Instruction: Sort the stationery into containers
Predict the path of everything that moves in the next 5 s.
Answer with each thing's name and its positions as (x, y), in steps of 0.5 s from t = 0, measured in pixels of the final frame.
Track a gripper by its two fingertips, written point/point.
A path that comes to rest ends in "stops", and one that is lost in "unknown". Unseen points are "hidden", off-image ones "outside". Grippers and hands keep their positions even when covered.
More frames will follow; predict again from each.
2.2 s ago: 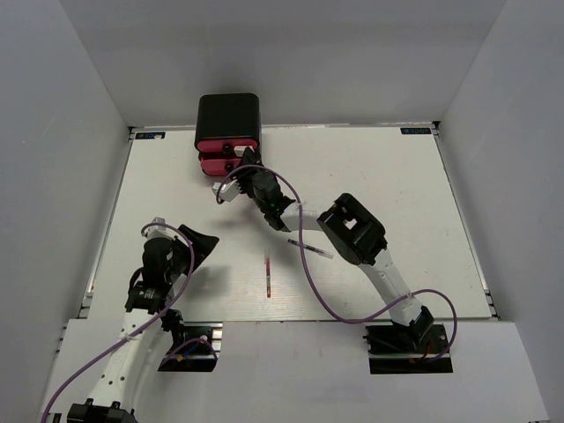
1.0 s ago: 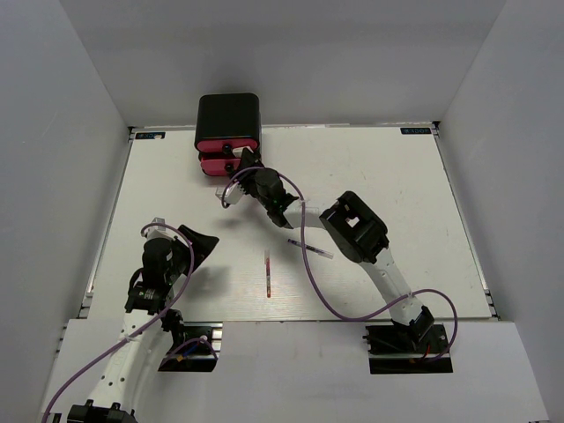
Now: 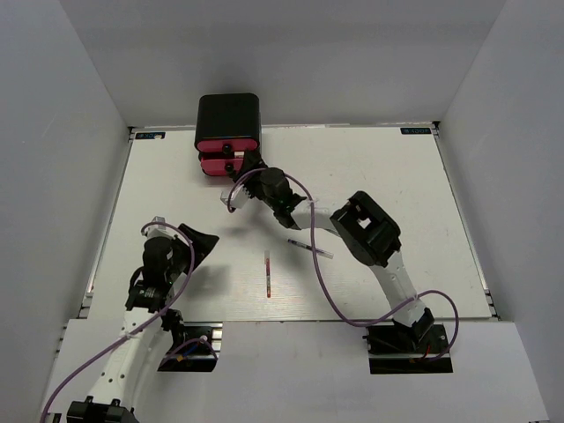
robot's right gripper: (252, 159)/(246, 151) (257, 146)/(257, 146) (248, 140)/(248, 140) (247, 160)/(247, 160) (250, 157)/(250, 157) (249, 151)/(249, 151) (249, 155)/(249, 155) (243, 155)/(243, 155) (237, 156)/(237, 156) (232, 158)/(232, 158) (231, 159)/(231, 159)

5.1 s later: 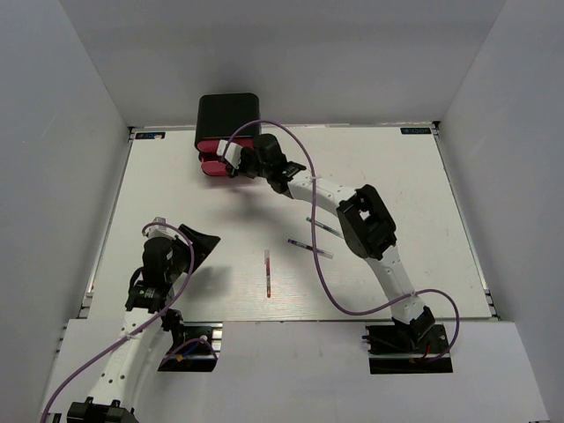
robot's left gripper: (205, 252)/(218, 238) (206, 251)/(218, 236) (206, 251)/(218, 236) (206, 251)/(218, 236) (206, 251)/(218, 236) (206, 251)/(218, 236) (206, 251)/(218, 236) (206, 251)/(218, 237) (205, 252)/(218, 237) (205, 251)/(218, 237) (217, 237)/(225, 227)
robot's right gripper: (234, 161)/(234, 161) (246, 153)/(246, 153) (244, 144)/(244, 144) (245, 148)/(245, 148) (247, 150)/(247, 150) (247, 152)/(247, 152) (248, 155)/(248, 155) (244, 154)/(244, 154) (237, 156)/(237, 156) (232, 157)/(232, 157) (249, 154)/(249, 154)

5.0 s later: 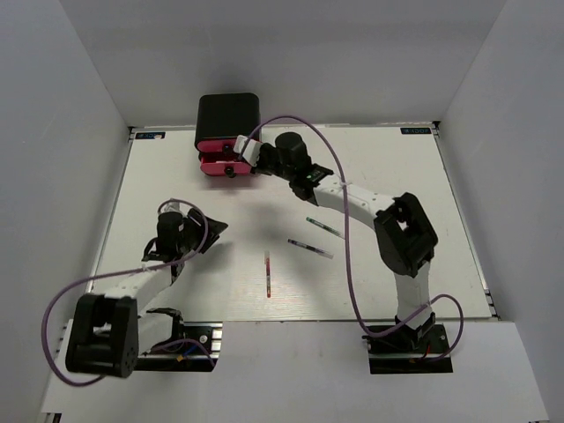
robot's left gripper: (218, 234)/(226, 224) (232, 184)/(237, 176) (234, 173)/(239, 164) (233, 173)/(240, 159) (229, 174)/(235, 159) (226, 176)/(233, 157) (225, 177)/(232, 156) (226, 179)/(232, 161) (226, 174)/(228, 167) (224, 173)/(229, 160) (224, 176)/(231, 157)
robot's right gripper: (250, 153)/(250, 153) (294, 158)/(301, 147) (328, 166)/(336, 158) (336, 176)/(345, 168) (337, 179)/(345, 171) (338, 178)/(347, 170) (338, 183)/(347, 175) stops

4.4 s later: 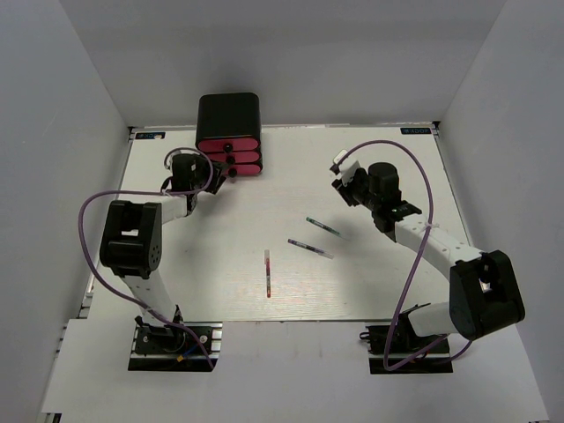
robot's left gripper: (224, 176)/(229, 164) (224, 176)/(231, 158) (225, 179)/(232, 161) (224, 188)/(228, 182) (227, 188)/(233, 179) (228, 181)/(234, 171) (229, 174)/(232, 168) (229, 184)/(233, 178) (227, 194)/(235, 182) (213, 208)/(226, 196) (190, 227)/(212, 216)
robot's right gripper: (339, 186)/(347, 177) (340, 186)/(348, 177) (340, 187)/(348, 179) (343, 186)/(346, 183) (343, 188)/(346, 185) (343, 188)/(347, 185) (344, 188)/(347, 185) (342, 191)/(346, 187) (331, 211)/(339, 200) (323, 227)/(327, 216) (324, 231)/(327, 222)

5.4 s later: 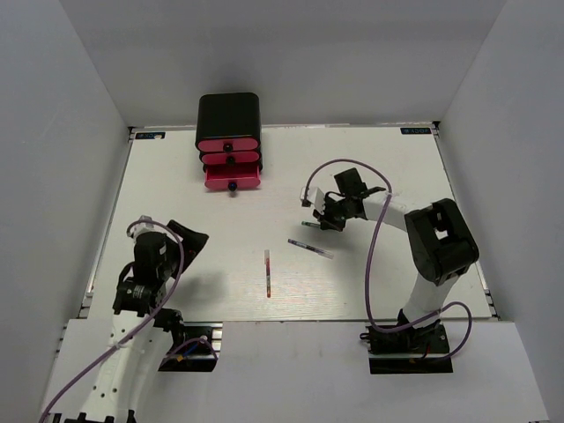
green pen: (323, 226) (264, 171) hidden hidden hidden hidden (234, 174) (234, 174) (234, 174) hidden hidden
red pen: (268, 273) (268, 273) (268, 273) (268, 273) (268, 273) (268, 273) (268, 273) (268, 273) (268, 273) (264, 216) (247, 177)
robot's left gripper: (189, 255)/(206, 236) (207, 264)/(221, 248) (210, 261)/(226, 248) (211, 263)/(227, 250) (210, 260)/(228, 248) (214, 250)/(229, 241) (246, 262)/(262, 257) (263, 277)/(281, 276) (267, 277)/(269, 277) (265, 233)/(266, 232) (250, 175)/(251, 173)
robot's right gripper: (321, 226)/(321, 226) (262, 170)/(262, 170) (230, 178)/(230, 178) (227, 172)/(227, 172) (225, 173)/(225, 167) (236, 177)/(236, 177) (290, 187)/(294, 179) (318, 207)/(323, 200) (328, 216)/(334, 210) (334, 225)/(339, 218) (335, 223)/(341, 216)

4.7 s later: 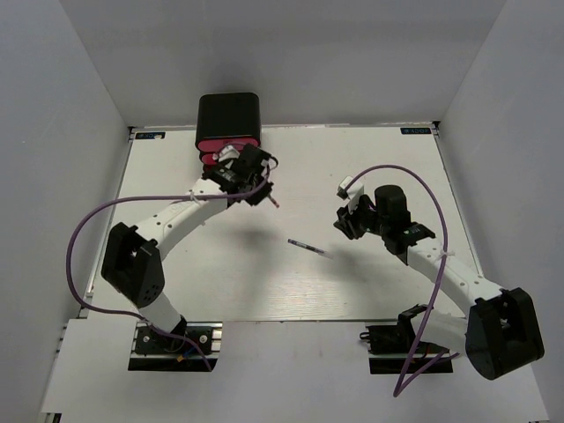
red pen: (262, 190) (238, 168) (234, 166) hidden (234, 173) (234, 173) (234, 173) (234, 173) (234, 173) (234, 173) hidden
purple pen: (310, 249) (310, 249) (310, 249) (310, 249) (310, 249) (310, 249) (310, 248) (302, 233) (271, 199) (236, 171) (229, 172)
robot's left gripper: (265, 194)/(267, 193) (245, 167)/(245, 165) (238, 168)/(238, 166) (234, 173)/(235, 171) (239, 173)/(240, 161) (224, 204)/(239, 183) (200, 249)/(218, 229) (198, 263)/(216, 242) (198, 264)/(216, 244) (199, 266)/(217, 246) (200, 269)/(220, 249)
robot's right gripper: (334, 223)/(340, 217) (336, 224)/(342, 218) (338, 223)/(345, 217) (339, 223)/(345, 216) (336, 231)/(342, 222) (319, 255)/(323, 232) (309, 250)/(312, 233) (307, 245)/(307, 245) (263, 175)/(263, 175) (233, 171)/(233, 171) (226, 171)/(226, 171)

